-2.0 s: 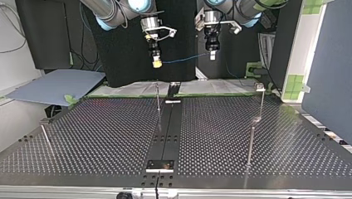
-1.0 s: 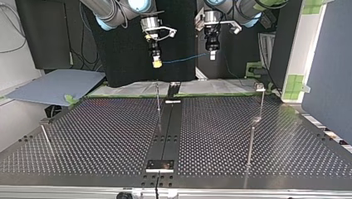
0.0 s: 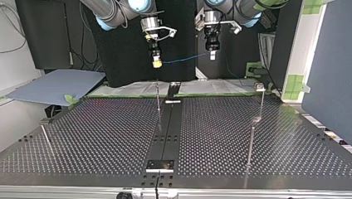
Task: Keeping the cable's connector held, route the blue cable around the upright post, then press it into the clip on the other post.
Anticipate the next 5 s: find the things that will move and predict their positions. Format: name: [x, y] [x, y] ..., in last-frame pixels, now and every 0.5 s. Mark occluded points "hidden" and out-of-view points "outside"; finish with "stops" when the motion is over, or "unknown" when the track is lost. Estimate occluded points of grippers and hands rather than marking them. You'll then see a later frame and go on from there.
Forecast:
blue cable: [208, 57] [208, 57] [209, 55] [209, 54] [209, 54] [211, 59] [217, 69] [223, 79] [231, 91] [243, 106] [255, 124]
robot's left gripper: [212, 58] [212, 58] [212, 58] [212, 55] [213, 54] [214, 56] [220, 70] [229, 88] [248, 103] [267, 119] [293, 146]
robot's right gripper: [157, 63] [157, 63] [159, 57] [159, 57] [159, 57] [159, 64] [163, 79] [164, 89] [166, 99] [167, 115] [169, 129]

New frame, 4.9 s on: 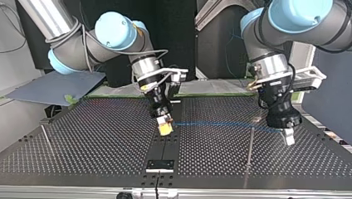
blue cable: [254, 121] [257, 135] [257, 140] [251, 138] [247, 136] [241, 133] [236, 131] [234, 129] [231, 127] [229, 125] [227, 124]
robot's left gripper: [290, 142] [296, 159] [297, 158] [286, 158] [269, 152] [265, 149] [249, 141] stops
robot's right gripper: [167, 127] [172, 139] [177, 149] [176, 145] [176, 137] [179, 124] [178, 113] [177, 102] [174, 90] [173, 82] [171, 75]

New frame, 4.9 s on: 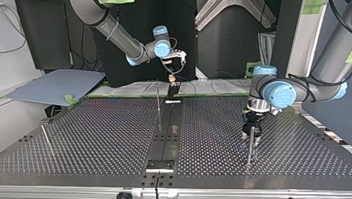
blue cable: [228, 124] [226, 123] [224, 123] [223, 123] [221, 123] stops
robot's left gripper: [250, 141] [250, 141] [250, 141] [250, 141] [250, 141] [251, 140] [253, 139] [254, 139] [254, 138] stops
robot's right gripper: [172, 76] [168, 71] [163, 67] [158, 65] [151, 68] [146, 70] [142, 67] [133, 65] [135, 67] [142, 67] [142, 66]

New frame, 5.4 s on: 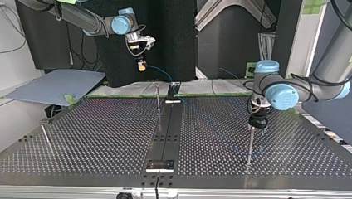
robot's left gripper: [257, 131] [260, 131] [259, 128] [261, 129] [262, 128] [270, 124] [269, 125] [270, 125] [265, 117] [258, 117] [256, 119]

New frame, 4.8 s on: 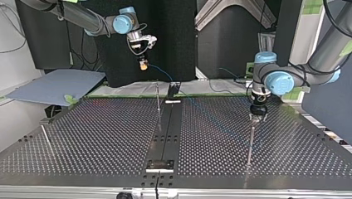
robot's left gripper: [258, 118] [254, 121] [244, 118] [244, 119] [244, 118] [241, 115] [241, 114] [246, 113] [247, 112] [247, 113] [244, 114]

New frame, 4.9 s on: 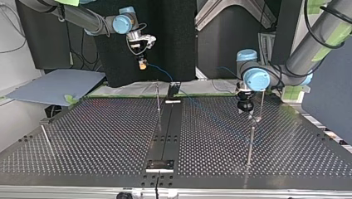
robot's left gripper: [245, 114] [246, 111] [250, 110] [252, 107] [255, 104] [249, 104] [255, 104] [255, 98] [261, 99] [269, 113] [266, 124]

